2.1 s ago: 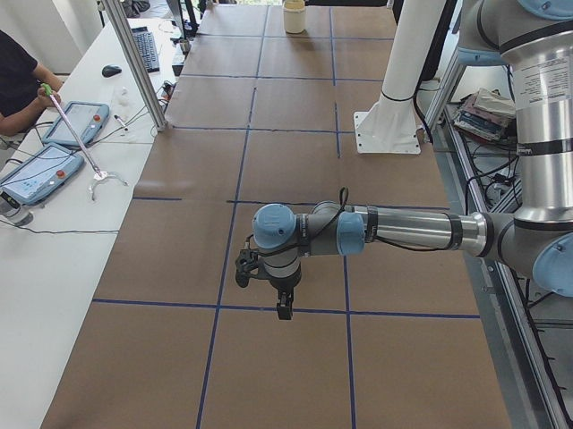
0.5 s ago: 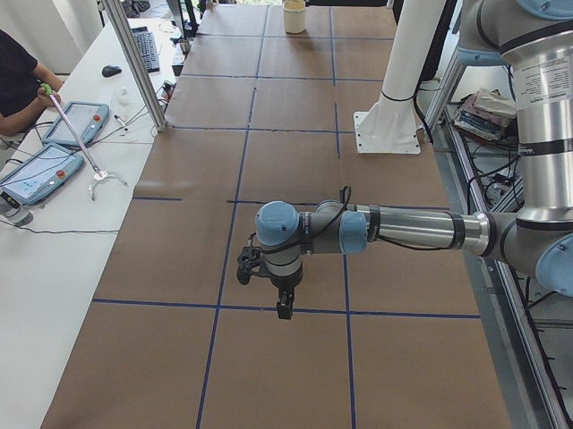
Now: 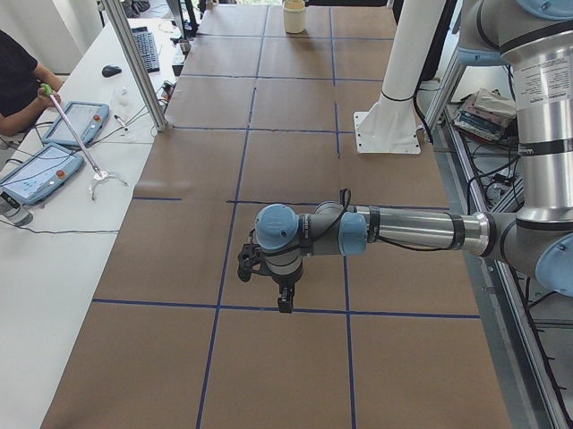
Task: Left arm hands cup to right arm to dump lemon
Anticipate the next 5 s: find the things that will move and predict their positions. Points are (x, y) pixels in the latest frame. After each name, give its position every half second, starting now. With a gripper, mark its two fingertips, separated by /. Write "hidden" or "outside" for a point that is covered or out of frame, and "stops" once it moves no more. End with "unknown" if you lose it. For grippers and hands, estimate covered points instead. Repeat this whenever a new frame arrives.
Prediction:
white mug: hidden hidden hidden (286, 246) (286, 246) (286, 246) (275, 219) (266, 182) (262, 139) (265, 120) (271, 109)
robot's left gripper: (289, 305)/(293, 273) (285, 299)/(291, 267) (283, 268)/(289, 239) (283, 260)/(288, 234) (286, 262)/(292, 238) (284, 258)/(287, 244) (279, 234)/(279, 233) (260, 184)/(261, 183) (262, 142)/(262, 141) (253, 120)/(253, 120) (264, 105)/(264, 104)
robot's right gripper: (307, 6)/(305, 0) (307, 7)/(305, 2) (307, 10)/(303, 5) (307, 13)/(302, 8) (307, 14)/(303, 9) (307, 14)/(303, 10) (304, 18)/(299, 13) (290, 47)/(284, 41) (286, 76)/(279, 68) (298, 93)/(289, 85) (295, 99)/(287, 87)

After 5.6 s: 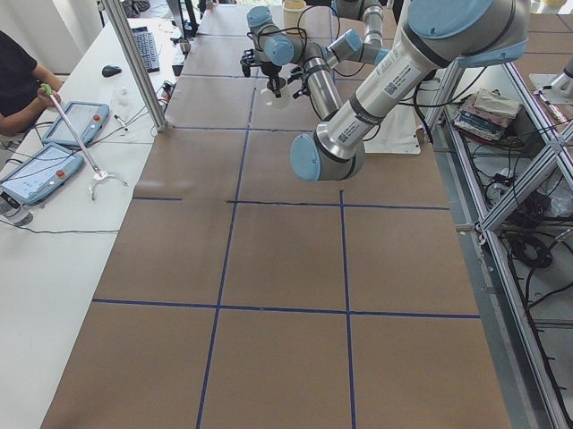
white mug: (278, 94) (280, 93) (283, 91) (287, 90) (289, 89) hidden hidden hidden hidden (293, 20) hidden
robot's left gripper: (279, 97)/(279, 97) (283, 95)/(283, 94) (286, 93)/(286, 92) (292, 90)/(292, 90) (293, 87)/(292, 77) (287, 88)/(285, 70) (284, 101)/(281, 84) (284, 106)/(281, 88) stops
robot's right gripper: (292, 97)/(284, 85) (292, 97)/(284, 84) (291, 97)/(284, 84) (290, 98)/(283, 86) (292, 102)/(286, 89) (292, 96)/(287, 85) (292, 69)/(288, 64) (296, 39)/(293, 36) (296, 28)/(293, 26) (287, 31)/(285, 28) (279, 25)/(278, 23)

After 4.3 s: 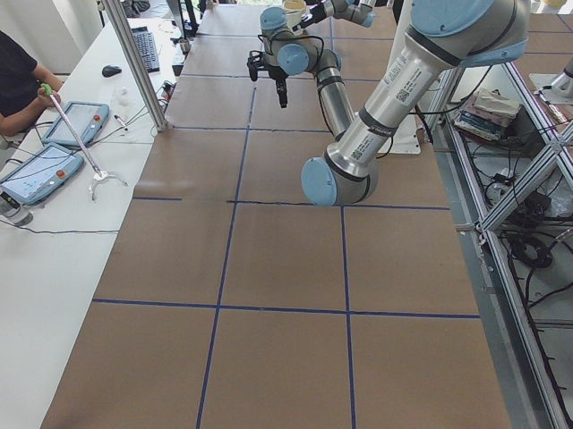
robot's right gripper: (292, 29)/(289, 26) (281, 30)/(279, 27) (281, 18)/(282, 18) (288, 3)/(290, 6) outside/(296, 0) outside outside outside outside outside outside

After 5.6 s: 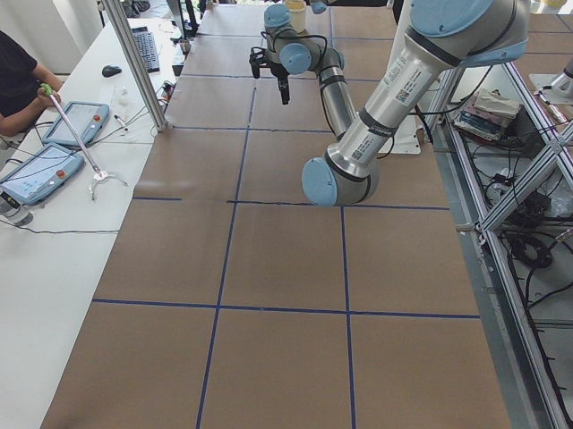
white mug: hidden (249, 31) (254, 47) (261, 72) (268, 87) (272, 90) stops
robot's left gripper: (285, 104)/(282, 86) (285, 103)/(282, 85) (284, 94)/(280, 76) (278, 82)/(275, 64) (279, 84)/(274, 68) (279, 90)/(273, 77) (279, 92)/(274, 81) (279, 93)/(275, 83) (280, 94)/(277, 85) (281, 96)/(278, 88) (281, 94)/(280, 91)
robot's right gripper: outside/(257, 10) (243, 22)/(249, 35) (246, 59)/(248, 63) (257, 87)/(256, 84) (270, 100)/(268, 92) (273, 101)/(271, 91) stops

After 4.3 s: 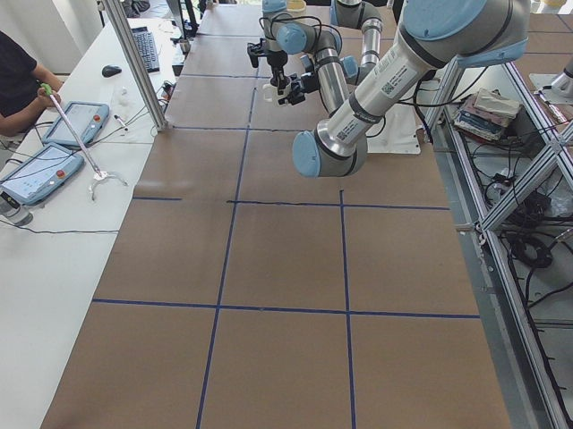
white mug: (276, 90) (276, 90) (276, 89) (277, 84) (283, 97) (289, 136) (283, 172) (276, 208) (273, 228) (272, 237) (271, 245)
robot's left gripper: (281, 95)/(278, 87) (282, 95)/(279, 89) (281, 92)/(281, 91) (283, 86)/(282, 85) (286, 100)/(286, 99) (292, 145)/(292, 144) (272, 188)/(272, 187) (268, 222)/(268, 221) (274, 234)/(274, 233) (271, 248)/(271, 247) (271, 250)/(271, 248)
robot's right gripper: (277, 102)/(274, 90) (277, 102)/(273, 89) (277, 102)/(273, 89) (280, 106)/(276, 92) (284, 106)/(280, 91) (276, 85)/(272, 72) (262, 62)/(258, 51) (257, 39)/(254, 30) (262, 28)/(259, 20) stops

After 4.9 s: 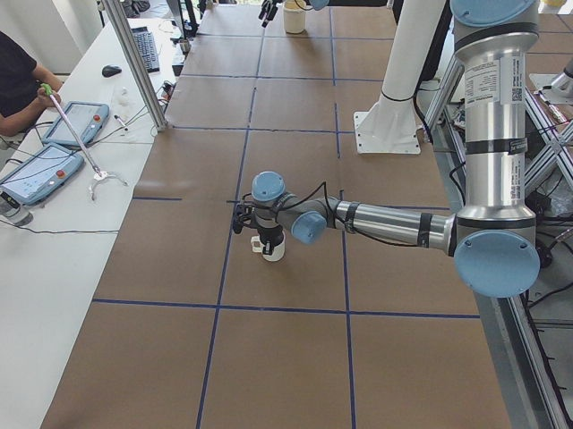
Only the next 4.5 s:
robot's left gripper: (271, 250)/(271, 248) (266, 249)/(269, 228) (250, 247)/(255, 219) (253, 276)/(261, 245) (274, 294)/(279, 262) (283, 300)/(288, 267) (284, 299)/(290, 266) (287, 307)/(292, 275) (290, 309)/(295, 277) (291, 310)/(296, 277)
robot's right gripper: (263, 26)/(260, 19) (267, 17)/(264, 11) (280, 6)/outside (298, 2)/outside (309, 2)/outside stops

